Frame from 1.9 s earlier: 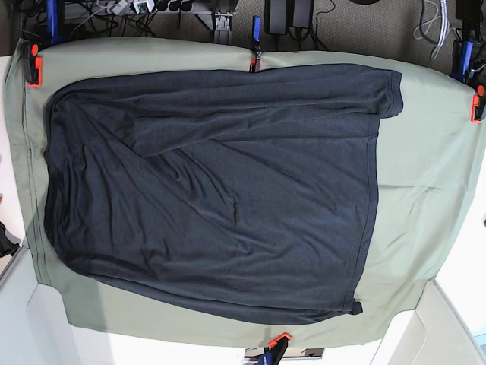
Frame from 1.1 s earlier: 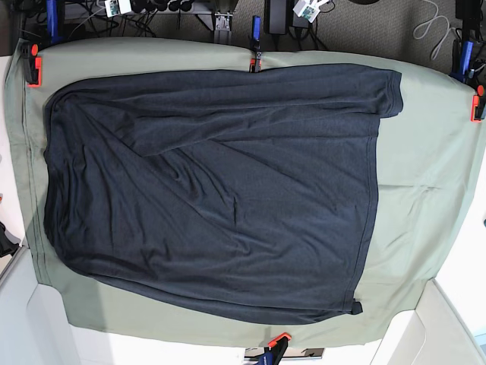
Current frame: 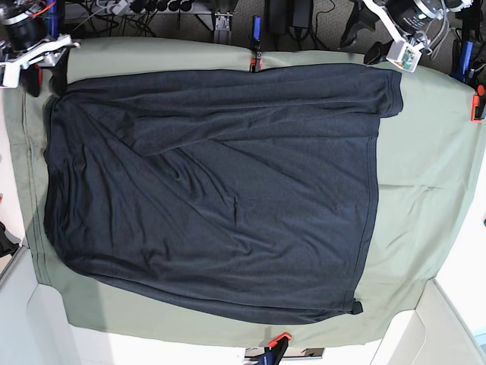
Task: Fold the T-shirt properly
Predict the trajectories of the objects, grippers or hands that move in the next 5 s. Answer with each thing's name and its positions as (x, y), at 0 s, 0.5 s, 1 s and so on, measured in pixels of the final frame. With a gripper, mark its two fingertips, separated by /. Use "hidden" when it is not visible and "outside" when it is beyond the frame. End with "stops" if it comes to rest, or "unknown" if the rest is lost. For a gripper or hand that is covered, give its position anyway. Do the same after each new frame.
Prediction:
dark navy long-sleeved T-shirt: (214, 190) (214, 190) (214, 190) (214, 190) (214, 190) (212, 190) (204, 194) (207, 206) stops
robot's left gripper: (357, 61)/(333, 45) (367, 86)/(340, 69) (388, 98)/(359, 83) (393, 101)/(367, 94) (374, 94)/(363, 90) (363, 82)/(361, 81) (380, 106)/(378, 105) (365, 164)/(363, 163) (353, 149)/(334, 135) (347, 137)/(326, 119) (331, 118)/(329, 117)
robot's right gripper: (51, 92)/(30, 91) (30, 115)/(9, 111) (66, 119)/(43, 120) (65, 119)/(42, 120) (61, 113)/(38, 112) (48, 113)/(47, 113) (17, 128)/(16, 128) (28, 169)/(27, 169) (34, 171)/(33, 171) (36, 171)/(35, 171) (42, 169)/(41, 169)

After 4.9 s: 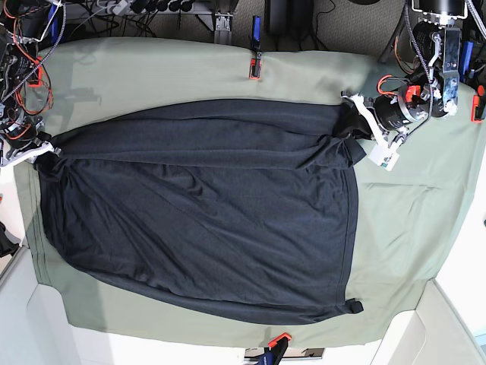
dark navy long-sleeved T-shirt: (207, 208) (205, 210) (206, 225) (207, 237) (207, 237) (207, 237) (209, 233) (216, 223) (223, 212) (226, 197) (228, 181)
robot's left gripper: (327, 124)/(325, 122) (357, 132)/(355, 129) (354, 196)/(352, 194) (344, 221)/(332, 214) (356, 233)/(340, 222) (357, 198)/(340, 186) (335, 205)/(318, 196) (348, 192)/(346, 190) (374, 176)/(372, 174) (391, 114)/(390, 111) (400, 110)/(388, 94)
robot's right gripper: (42, 170)/(41, 170) (29, 157)/(28, 157) (33, 192)/(32, 191) (45, 197)/(44, 196) (45, 201)/(30, 193) (34, 191)/(19, 182) (71, 192)/(55, 185) (72, 188)/(70, 188) (72, 173)/(70, 173) (72, 109)/(70, 110) (69, 97)/(50, 98)

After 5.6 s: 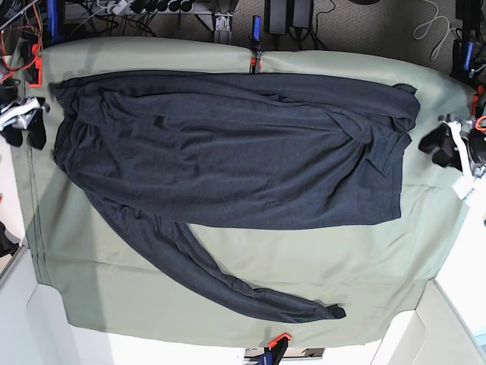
dark navy long-sleeved T-shirt: (231, 162) (231, 162) (231, 162) (231, 162) (232, 162) (234, 161) (223, 147) (217, 138) (218, 138) (221, 136) (223, 135)
robot's left gripper: (430, 156)/(416, 143) (447, 190)/(427, 177) (444, 210)/(426, 210) (397, 215)/(378, 215) (381, 215)/(380, 215) (393, 223)/(392, 223) (400, 182)/(398, 181) (401, 162)/(398, 159) (403, 160)/(387, 148) stops
robot's right gripper: (32, 147)/(13, 144) (77, 192)/(59, 189) (91, 187)/(73, 184) (91, 185)/(73, 182) (83, 182)/(82, 182) (77, 194)/(76, 194) (60, 154)/(59, 154) (62, 133)/(47, 133) (56, 171)/(39, 170) (125, 227)/(107, 228) (163, 221)/(158, 221)

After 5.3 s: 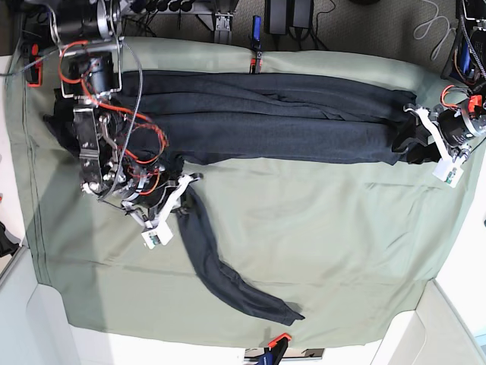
dark navy long-sleeved T-shirt: (225, 134) (228, 129) (229, 128) (229, 128) (229, 128) (231, 125) (233, 121) stops
robot's left gripper: (403, 160)/(387, 149) (399, 163)/(384, 152) (392, 198)/(374, 184) (286, 225)/(265, 210) (242, 221)/(222, 212) (258, 224)/(258, 224) (263, 136)/(262, 135) (274, 159)/(260, 133) (277, 208)/(258, 197) (262, 199)/(244, 189) (265, 189)/(263, 188)
robot's right gripper: (184, 213)/(183, 213) (201, 158)/(200, 158) (195, 146)/(169, 157) (94, 151)/(69, 151) (87, 144)/(62, 145) stops

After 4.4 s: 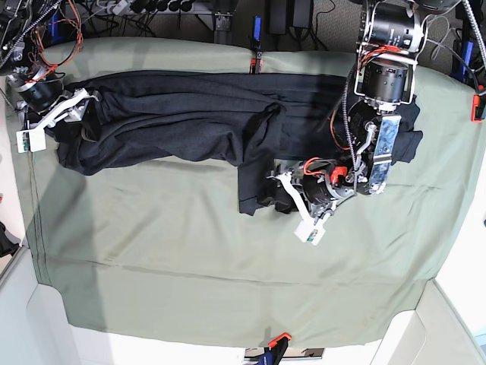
dark navy long-sleeved T-shirt: (233, 120) (234, 120) (235, 119) (235, 118) (235, 118) (235, 118) (235, 118) (235, 118) (251, 124) (263, 128) (241, 123)
robot's left gripper: (269, 200)/(251, 190) (254, 190)/(252, 189) (302, 173)/(301, 171) (383, 158)/(376, 153) (447, 168)/(423, 164) (433, 133)/(425, 140) (405, 130)/(397, 135) (385, 129)/(373, 130) (423, 162)/(420, 162) (425, 198)/(421, 197) (276, 140)/(273, 136)

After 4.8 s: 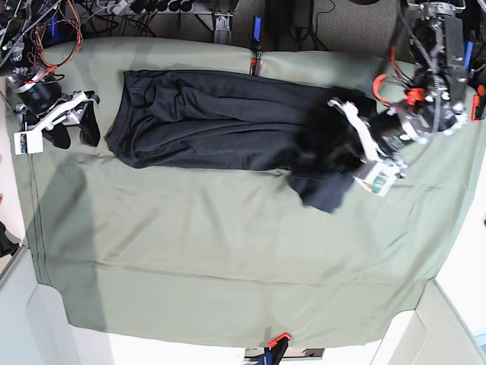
dark navy long-sleeved T-shirt: (246, 124) (235, 122) (235, 122) (240, 122) (193, 125) (159, 129) (180, 128) (204, 125) (212, 120) (216, 118) (216, 119)
robot's left gripper: (321, 171)/(317, 168) (263, 128)/(244, 100) (244, 133)/(225, 101) (257, 153)/(236, 123) (311, 183)/(287, 159) (347, 186)/(321, 165) (350, 180)/(326, 160) (348, 177)/(325, 159) (338, 168)/(317, 149) (239, 74)/(238, 73) (204, 52)/(203, 51)
robot's right gripper: (86, 148)/(61, 148) (89, 146)/(66, 146) (118, 129)/(96, 128) (173, 127)/(150, 129) (152, 129)/(149, 129) (47, 154)/(44, 154) (147, 154)/(145, 155) (264, 106)/(241, 117) (298, 126)/(273, 145) (182, 218)/(181, 218) (160, 213)/(159, 213)

